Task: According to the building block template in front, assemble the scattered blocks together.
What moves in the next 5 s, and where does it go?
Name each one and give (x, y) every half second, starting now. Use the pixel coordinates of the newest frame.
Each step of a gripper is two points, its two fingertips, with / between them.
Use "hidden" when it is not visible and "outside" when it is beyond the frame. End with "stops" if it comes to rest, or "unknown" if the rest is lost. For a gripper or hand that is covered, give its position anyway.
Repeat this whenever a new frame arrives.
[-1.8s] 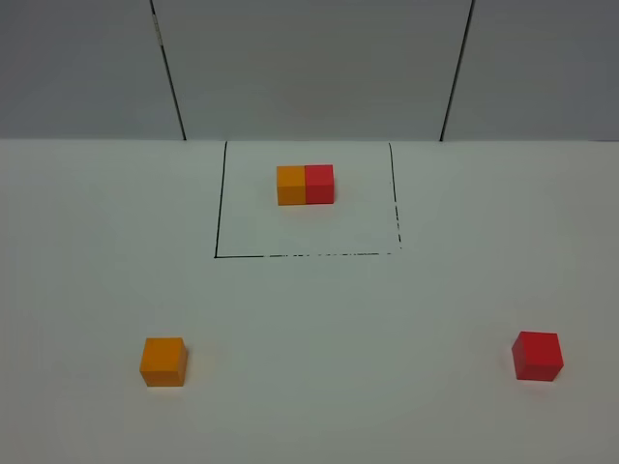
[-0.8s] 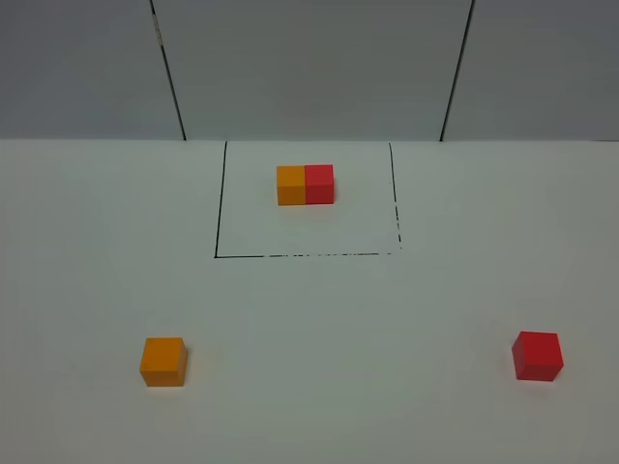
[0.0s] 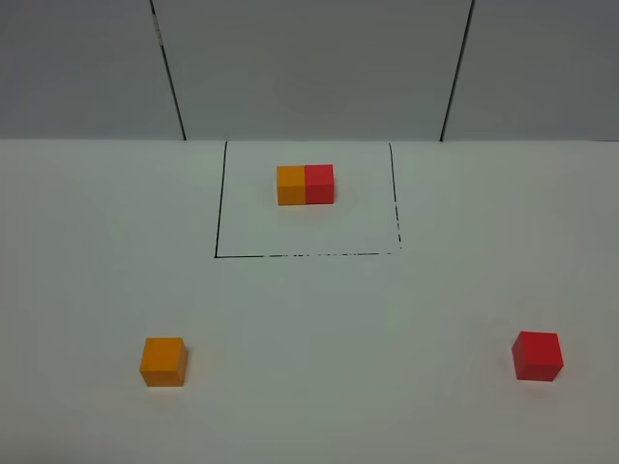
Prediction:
left gripper: outside (2, 361)/(38, 352) (40, 359)/(127, 351) (95, 356)/(178, 351) (110, 374)/(190, 369) (117, 374)/(194, 370) (124, 373)/(198, 370) (126, 374)/(197, 372) (127, 374)/(195, 373) (142, 384)/(188, 383) (139, 379)/(181, 379)

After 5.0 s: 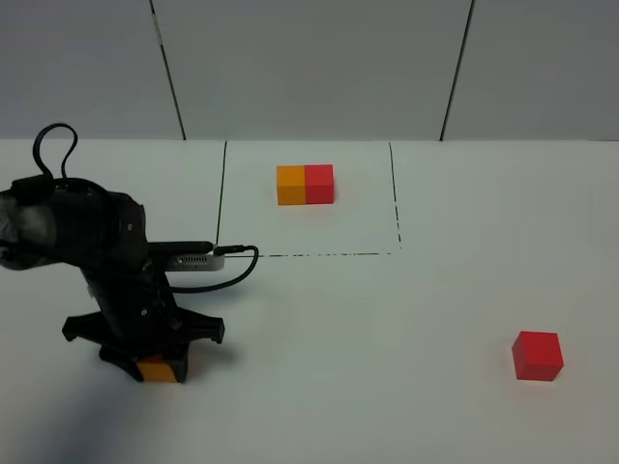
orange cube: (160, 359) (233, 293) (290, 276) (313, 299) (327, 299) (335, 299) stops
left gripper: (138, 378)/(181, 379) (220, 304)/(233, 327) (283, 277)/(279, 314) (307, 296)/(303, 334) (321, 297)/(318, 336) (329, 296)/(328, 334) (329, 294)/(326, 332) (329, 286)/(326, 336) (322, 279)/(319, 337) (308, 230)/(299, 275) (174, 170)/(189, 188)

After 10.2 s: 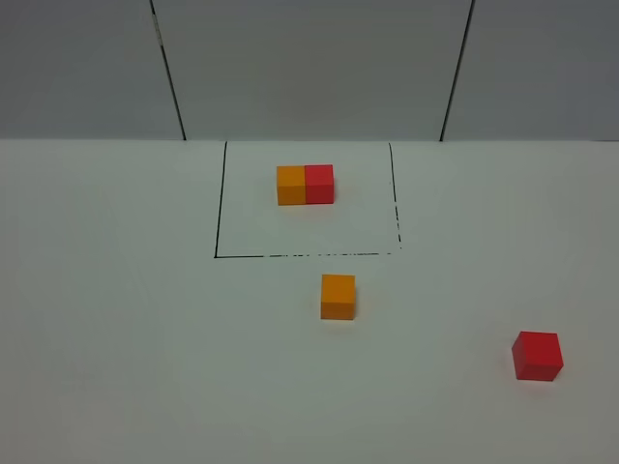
red cube: (537, 356) (537, 356) (537, 356) (537, 356) (537, 356) (537, 356) (537, 356) (537, 356) (537, 356) (540, 356) (535, 330)
right gripper: outside outside outside outside (486, 351)/(587, 361) (490, 358)/(587, 357) (485, 366)/(578, 363) (488, 371)/(580, 367) (491, 375)/(582, 371) (513, 372)/(564, 368) (513, 345)/(561, 333)

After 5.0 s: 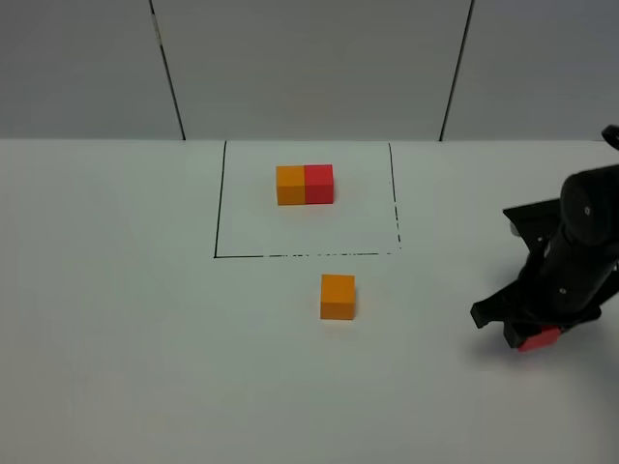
red cube: (535, 328) (466, 304) (433, 302) (407, 296) (391, 296) (382, 298) (376, 297) (374, 298) stops
right gripper: (513, 343)/(561, 330) (470, 306)/(474, 345) (439, 299)/(443, 335) (412, 290)/(414, 325) (396, 291)/(396, 327) (389, 294)/(386, 331) (383, 294)/(381, 331) (381, 296)/(379, 333) stops

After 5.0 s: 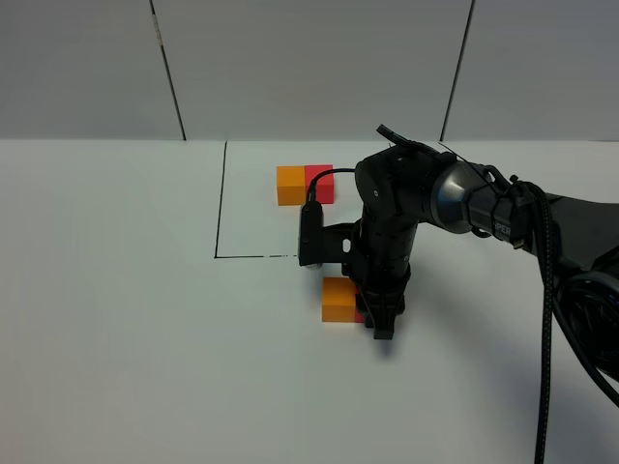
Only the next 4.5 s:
right gripper: (380, 298)/(383, 335) (376, 292)/(380, 337) (365, 274)/(364, 325) (360, 260)/(351, 304) outside outside outside outside outside outside

